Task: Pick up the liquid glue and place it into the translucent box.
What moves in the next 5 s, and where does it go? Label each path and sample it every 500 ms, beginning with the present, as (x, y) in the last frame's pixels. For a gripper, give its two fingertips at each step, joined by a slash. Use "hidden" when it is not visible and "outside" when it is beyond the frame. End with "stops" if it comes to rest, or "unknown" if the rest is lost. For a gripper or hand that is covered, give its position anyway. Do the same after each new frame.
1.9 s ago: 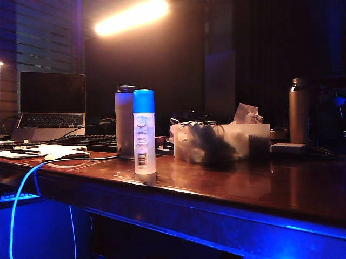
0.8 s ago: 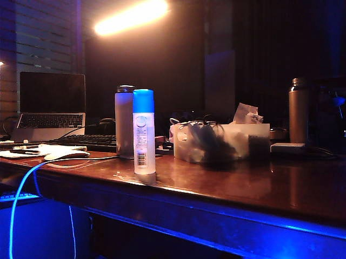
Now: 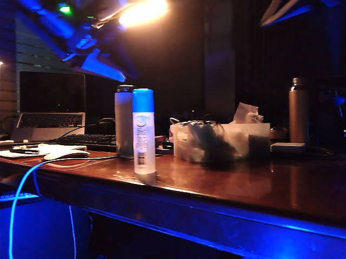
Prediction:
liquid glue bottle with blue cap: (144, 131) (144, 131) (144, 131) (144, 131) (147, 126) (160, 102) (178, 49) (207, 78) (216, 107) (212, 118) (211, 122)
left gripper: (125, 81)/(139, 78) (120, 88)/(148, 86) (128, 102)/(158, 95) (135, 109)/(162, 102) (139, 104)/(161, 99) (148, 81)/(166, 75) (165, 29)/(178, 24) (189, 64)/(201, 58) (193, 93)/(211, 81) (177, 89)/(216, 63) (162, 64)/(206, 43)
right gripper: (260, 24)/(262, 26) (253, 27)/(255, 30) (251, 27)/(254, 30) (251, 26)/(253, 30) (251, 27)/(253, 30) (251, 28)/(253, 31) (264, 47)/(267, 51) (263, 42)/(266, 46) (266, 40)/(269, 44) (265, 39)/(268, 42) (264, 37)/(267, 40)

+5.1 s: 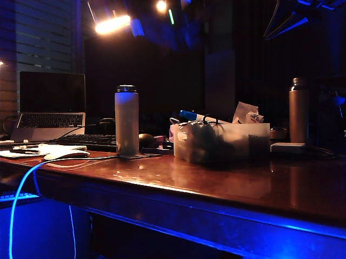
right gripper: (264, 37)/(267, 39) (270, 12)/(273, 15) outside outside outside outside outside outside outside outside outside

